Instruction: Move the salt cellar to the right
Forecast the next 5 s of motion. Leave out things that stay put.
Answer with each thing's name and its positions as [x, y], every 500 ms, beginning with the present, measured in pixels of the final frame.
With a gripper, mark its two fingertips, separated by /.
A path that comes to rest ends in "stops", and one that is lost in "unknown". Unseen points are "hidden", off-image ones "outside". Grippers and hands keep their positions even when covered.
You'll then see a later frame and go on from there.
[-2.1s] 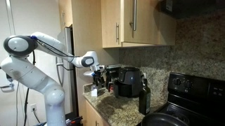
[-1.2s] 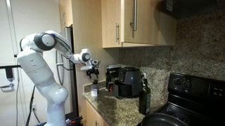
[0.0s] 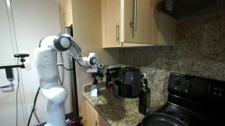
white and blue salt container: [95, 90] [95, 90] [95, 90] [95, 90] [95, 90] [96, 89] [98, 89] [105, 90] [110, 92] [117, 101] [121, 104]
gripper: [102, 80]/[96, 80] [101, 82]/[95, 81] [99, 80]/[93, 80] [100, 81]/[94, 81] [99, 84]/[93, 83] [98, 85]/[93, 84] [101, 84]/[97, 84] [109, 85]/[105, 84] [111, 87]/[109, 85] [118, 97]/[116, 93] [120, 98]/[120, 95]

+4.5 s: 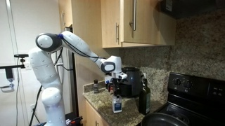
white and blue salt container: [117, 102] [121, 104] [126, 106] [132, 107] [138, 108] [145, 105] [147, 103] [144, 102] [148, 100] [152, 97] [153, 96]
dark green oil bottle: [145, 98] [145, 98] [145, 98] [145, 98] [146, 98] [148, 96] [149, 94] [149, 94] [151, 92] [152, 90] [153, 89]
gripper: [118, 97]/[117, 94] [120, 99]/[120, 96] [129, 103]/[130, 98] [132, 104]/[134, 100] [138, 104]/[141, 101] [145, 102]/[147, 98] [146, 100]/[149, 96] [143, 99]/[145, 95] [148, 97]/[150, 93] [153, 95]/[154, 91] [153, 94]/[154, 90]

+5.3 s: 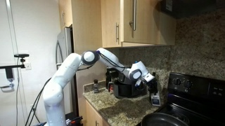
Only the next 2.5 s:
gripper: [155, 94]/[156, 90] [156, 94]/[157, 90] [158, 94]/[159, 91] [160, 95]/[161, 91] [159, 92]/[160, 87] [160, 86]/[160, 80]

